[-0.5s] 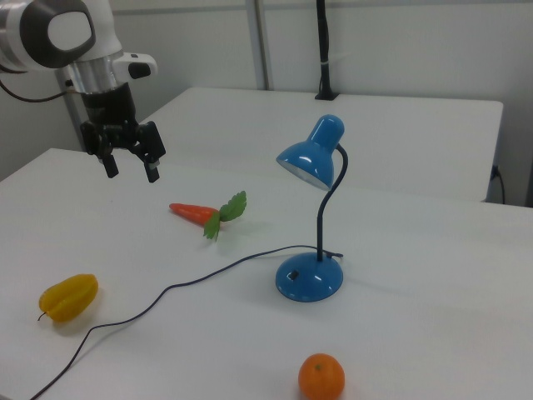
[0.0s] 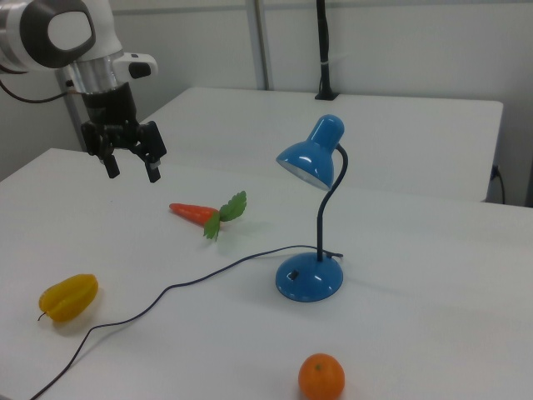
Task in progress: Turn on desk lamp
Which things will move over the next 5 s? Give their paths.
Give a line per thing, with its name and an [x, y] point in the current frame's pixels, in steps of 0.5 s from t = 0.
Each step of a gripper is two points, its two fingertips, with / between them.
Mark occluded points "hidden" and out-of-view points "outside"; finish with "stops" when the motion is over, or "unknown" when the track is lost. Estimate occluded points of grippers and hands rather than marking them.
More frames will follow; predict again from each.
black robot gripper: [114, 176]/[156, 180] [128, 182]/[157, 185] [142, 189]/[158, 189] [160, 199]/[165, 198] [198, 229]/[202, 227] [235, 260]/[240, 257] [268, 283]/[272, 279] [282, 277]/[286, 273] [294, 273]/[297, 269] stops

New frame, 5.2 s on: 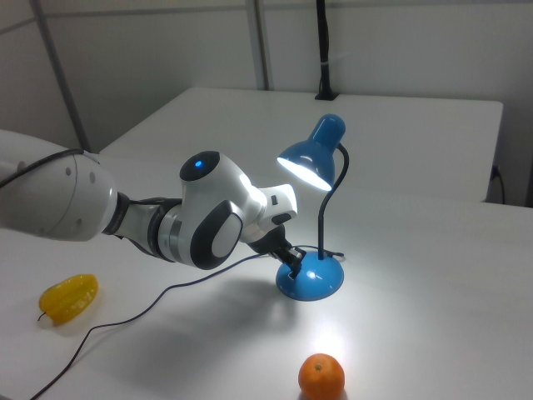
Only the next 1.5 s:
black robot gripper: [292, 277]/[297, 273] [244, 267]/[248, 263] [196, 237]/[201, 235] [150, 193]/[157, 194]

